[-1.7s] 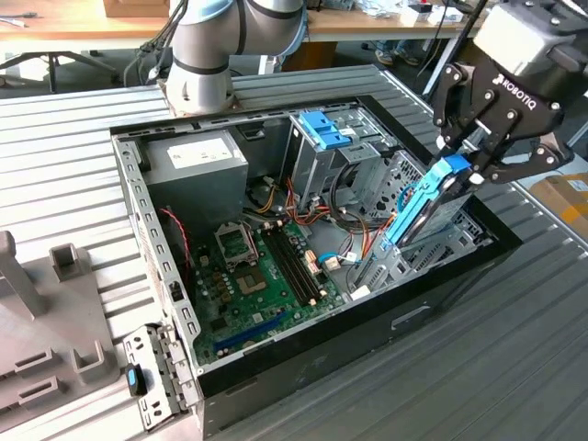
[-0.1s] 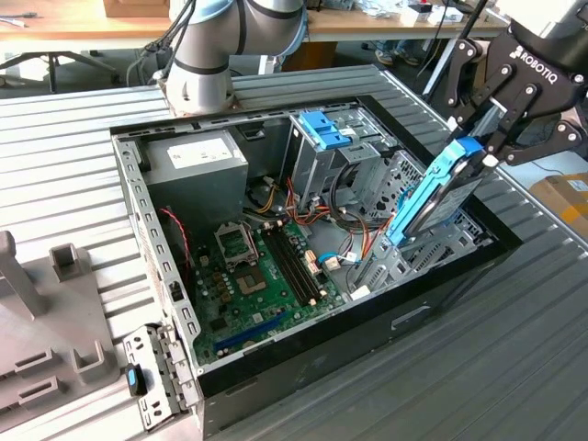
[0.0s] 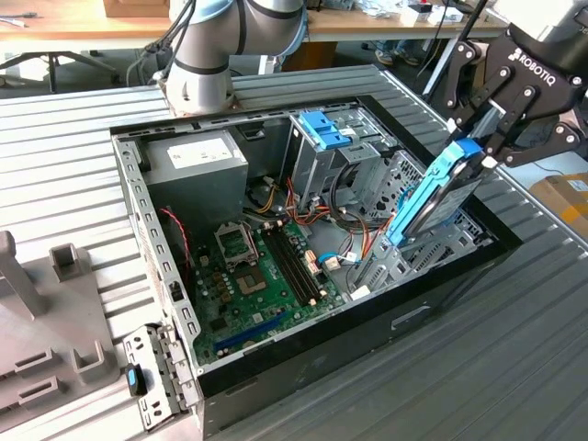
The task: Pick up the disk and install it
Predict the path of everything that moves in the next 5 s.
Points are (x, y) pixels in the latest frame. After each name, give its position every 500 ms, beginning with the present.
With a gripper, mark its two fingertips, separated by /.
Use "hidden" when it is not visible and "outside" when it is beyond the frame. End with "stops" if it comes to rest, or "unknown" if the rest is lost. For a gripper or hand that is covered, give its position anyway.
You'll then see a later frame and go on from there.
hard drive in blue caddy: (439, 193) (436, 196) (436, 195) (437, 194) (438, 194) (438, 195) (437, 195) (436, 197) (432, 203) (428, 210) (423, 218)
gripper: (447, 151)/(464, 170) (441, 160)/(458, 179) (444, 156)/(461, 174) (445, 158)/(462, 176) (444, 159)/(462, 178) (442, 160)/(460, 179) (442, 161)/(459, 179) (438, 162)/(455, 181) (434, 170)/(450, 189) (428, 182)/(444, 200) (425, 190)/(440, 208)

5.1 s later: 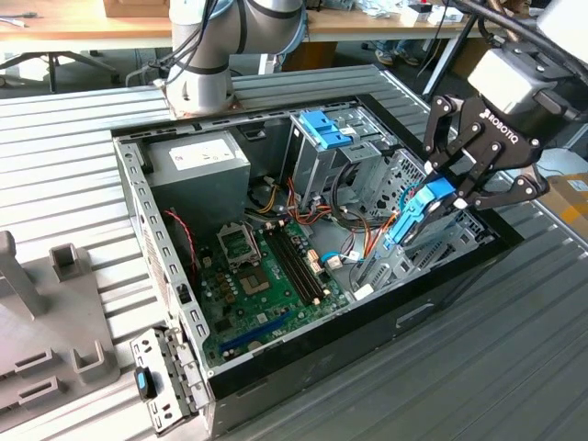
hard drive in blue caddy: (423, 220) (420, 222) (412, 234) (402, 249) stops

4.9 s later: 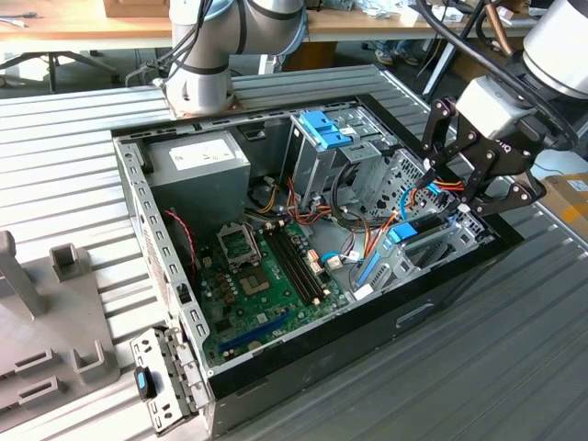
gripper: (427, 187)/(449, 213) (427, 187)/(449, 213) (427, 187)/(449, 213) (427, 187)/(449, 213) (425, 187)/(450, 212) (422, 189)/(449, 212) (419, 192)/(448, 212) (417, 194)/(447, 212) stops

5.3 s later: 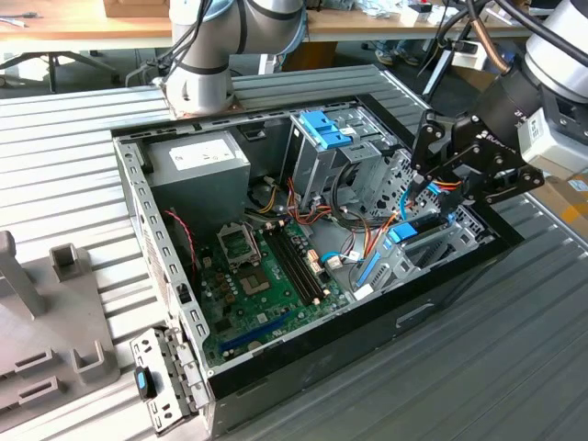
gripper: (416, 193)/(446, 206) (420, 189)/(450, 201) (423, 187)/(453, 198) (426, 186)/(456, 197) (439, 182)/(468, 191) (443, 181)/(472, 188) (444, 179)/(472, 186) (453, 175)/(481, 183) (458, 174)/(485, 181) (467, 175)/(496, 180) (471, 179)/(499, 184)

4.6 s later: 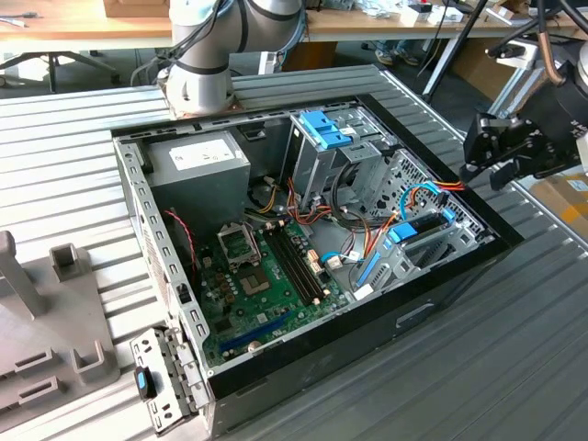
gripper: (468, 176)/(497, 181) (471, 179)/(499, 185) (468, 184)/(496, 189) (466, 185)/(495, 191) (465, 188)/(493, 193) (466, 188)/(494, 195) (469, 192)/(497, 200) (467, 190)/(495, 198) (461, 187)/(488, 195) stops

